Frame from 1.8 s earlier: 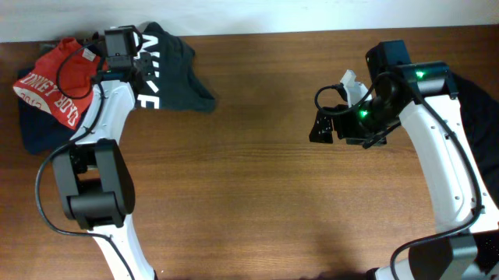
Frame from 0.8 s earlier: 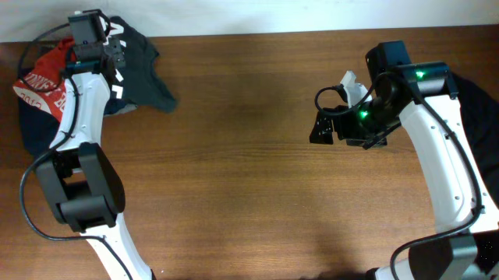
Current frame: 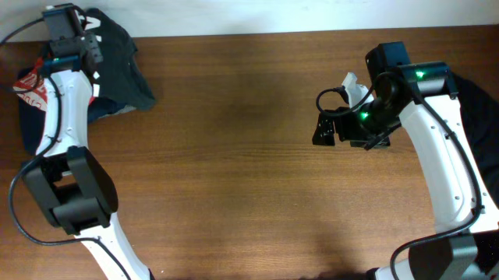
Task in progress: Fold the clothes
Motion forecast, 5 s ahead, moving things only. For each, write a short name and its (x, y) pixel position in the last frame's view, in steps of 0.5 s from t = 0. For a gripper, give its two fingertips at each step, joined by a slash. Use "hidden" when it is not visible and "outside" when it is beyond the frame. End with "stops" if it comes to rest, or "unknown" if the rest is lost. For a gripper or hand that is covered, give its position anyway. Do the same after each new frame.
dark Nike shirt: (108, 60) (99, 58) (88, 68) (82, 74) (79, 78) stops
robot's left gripper: (72, 45)/(73, 45) (60, 45)/(61, 45) (29, 56)/(31, 55) (18, 63)/(26, 60) (0, 43)/(42, 27) (49, 62)/(81, 50) (26, 43)/(63, 29) (39, 55)/(76, 43) (57, 69)/(92, 60) outside/(48, 17) (53, 55)/(103, 59)
robot's right gripper: (314, 141)/(350, 144) (315, 141)/(351, 144) (315, 142)/(352, 144) (316, 144)/(352, 147) (316, 144)/(352, 146) (316, 144)/(352, 147) (316, 144)/(352, 147) (316, 144)/(352, 147) (316, 145)/(353, 148) (314, 149)/(350, 154) (341, 189)/(382, 183)

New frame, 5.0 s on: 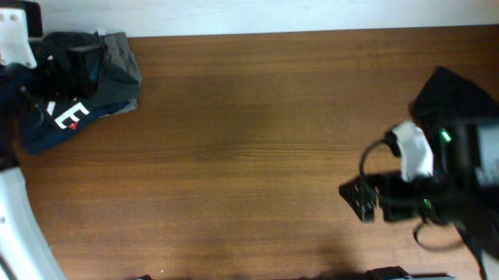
robot's left gripper: (53, 55)/(103, 59) (99, 128)/(154, 155) (169, 129)/(205, 166) (201, 141)/(232, 181) stops
robot's right gripper: (341, 189)/(382, 183) (359, 206)/(405, 200) (385, 239)/(433, 241) (392, 246)/(439, 250) (392, 247)/(440, 251) (392, 247)/(440, 251) (399, 225)/(451, 230) (362, 176)/(408, 170) (353, 170)/(397, 163) (356, 164)/(400, 159) (351, 170)/(392, 167)

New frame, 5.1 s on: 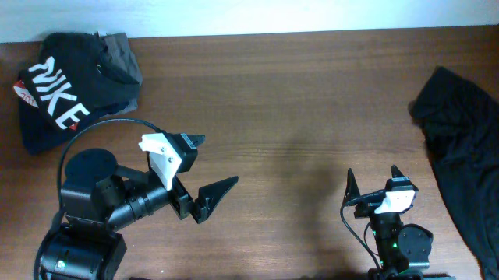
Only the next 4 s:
robot's left gripper: (201, 142)/(232, 181) (201, 142)/(232, 181) (201, 142)/(232, 181) (179, 149)/(217, 174) (159, 164)/(200, 181) (137, 171)/(180, 176) (133, 178)/(174, 179) stops

